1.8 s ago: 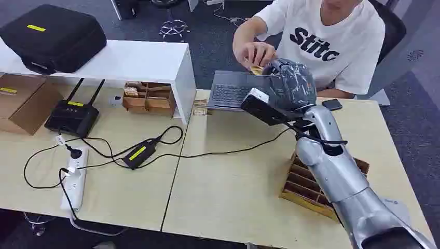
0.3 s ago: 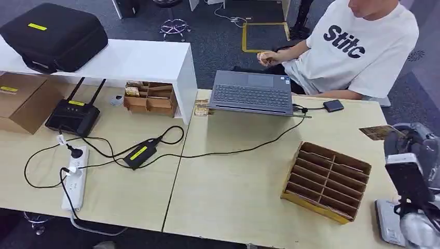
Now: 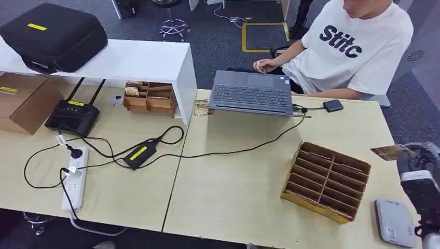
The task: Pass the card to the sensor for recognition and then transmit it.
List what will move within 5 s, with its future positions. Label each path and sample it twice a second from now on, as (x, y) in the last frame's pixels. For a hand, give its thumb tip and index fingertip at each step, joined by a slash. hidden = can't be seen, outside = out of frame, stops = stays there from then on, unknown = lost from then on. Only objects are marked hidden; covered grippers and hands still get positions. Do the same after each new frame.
brown printed card: (389, 153) (414, 182) (438, 202) (422, 208) (416, 221) (417, 205) (417, 168) (367, 121) (287, 66) (266, 62) (253, 67)
robot hand: (401, 155)/(402, 147) (425, 184)/(424, 176) outside (433, 212)/(430, 200) (426, 221)/(423, 211) (425, 208)/(425, 197) (424, 174)/(426, 163) (373, 125)/(372, 115) (290, 70)/(287, 59) (271, 68)/(269, 56) (266, 91)/(270, 62)
human hand: (258, 63)/(257, 69) (260, 65)/(258, 70) (258, 65)/(256, 71) (256, 65)/(254, 70) (260, 69)/(257, 72) (261, 70)/(254, 73) (259, 70)/(251, 73) (261, 64)/(253, 66) (268, 55)/(259, 55) (264, 61)/(259, 65) (255, 65)/(250, 65)

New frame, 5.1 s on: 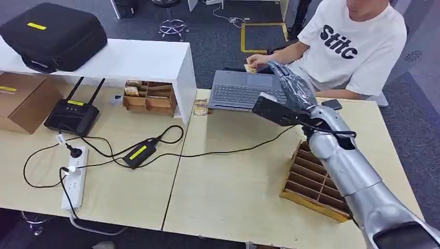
brown printed card: hidden hidden hidden hidden (351, 168) (351, 166) (350, 163) (345, 156) (340, 111) (304, 69) hidden
robot hand: (265, 96)/(270, 63) (322, 139)/(331, 94) (338, 156)/(348, 110) (344, 166)/(354, 122) (346, 171)/(355, 132) (344, 166)/(349, 144) (343, 159)/(348, 152) (343, 153)/(347, 147) (345, 109)/(346, 100) (308, 69)/(307, 58) (297, 67)/(304, 47)
human hand: (253, 65)/(248, 64) (264, 71)/(259, 71) (268, 72)/(262, 73) (270, 73)/(264, 74) (272, 73)/(266, 74) (272, 73)/(267, 75) (272, 74)/(266, 75) (272, 74)/(266, 75) (265, 58)/(262, 65) (274, 58)/(268, 61) (278, 63)/(271, 64)

